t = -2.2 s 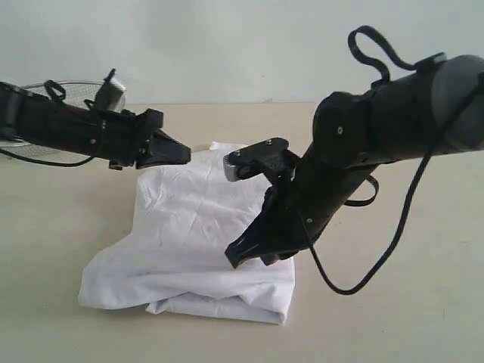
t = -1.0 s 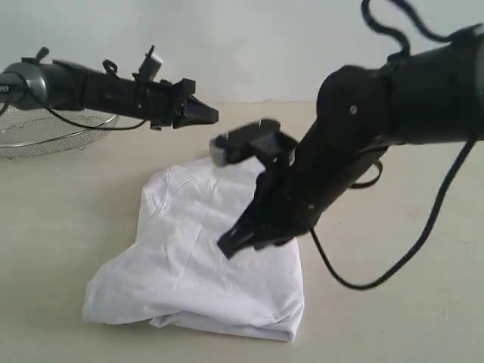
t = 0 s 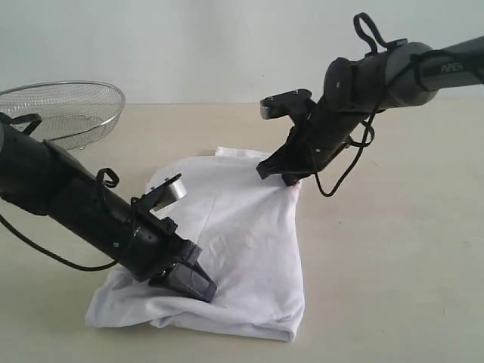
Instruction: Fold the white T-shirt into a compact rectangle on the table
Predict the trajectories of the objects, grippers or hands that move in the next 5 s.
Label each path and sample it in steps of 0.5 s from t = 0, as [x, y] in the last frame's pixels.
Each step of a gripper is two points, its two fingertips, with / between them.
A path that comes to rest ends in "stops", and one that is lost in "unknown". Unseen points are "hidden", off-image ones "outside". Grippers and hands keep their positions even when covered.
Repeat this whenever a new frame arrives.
white T-shirt: [214, 247] [214, 247] [214, 247] [214, 247] [214, 247] [242, 230] [290, 201] [339, 160] [346, 150] stops
robot's left gripper: [214, 295]/[216, 295] [205, 204]/[207, 205] [136, 181]/[138, 181] [129, 172]/[130, 171] [131, 171]/[132, 170] [131, 171]/[132, 170] [131, 171]/[132, 170] [133, 172]/[135, 171] [131, 163]/[133, 162] [113, 121]/[115, 120] [97, 165]/[99, 165]
robot's right gripper: [286, 181]/[286, 181] [276, 152]/[276, 152] [304, 170]/[304, 170] [313, 168]/[315, 169] [280, 179]/[305, 191] [272, 186]/[273, 187] [342, 154]/[342, 154] [380, 98]/[380, 98] [374, 86]/[397, 85] [406, 9]/[406, 9] [399, 181]/[399, 181]

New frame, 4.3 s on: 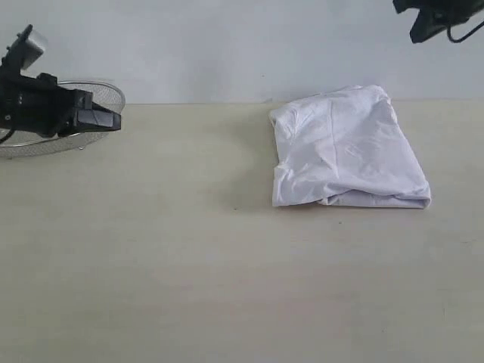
robot's left gripper: [120, 122]/[122, 122] [98, 160]/[100, 159] [96, 164]/[98, 163] [96, 164]/[98, 163] [96, 163]/[98, 163] [96, 163]/[98, 163] [96, 163]/[98, 163] [96, 163]/[98, 163] [96, 163]/[98, 163] [95, 164]/[97, 163] [7, 63]/[10, 64]
robot's right gripper: [413, 35]/[413, 35] [409, 86]/[409, 86] [412, 271]/[412, 271] [447, 193]/[447, 193] outside outside outside outside stops

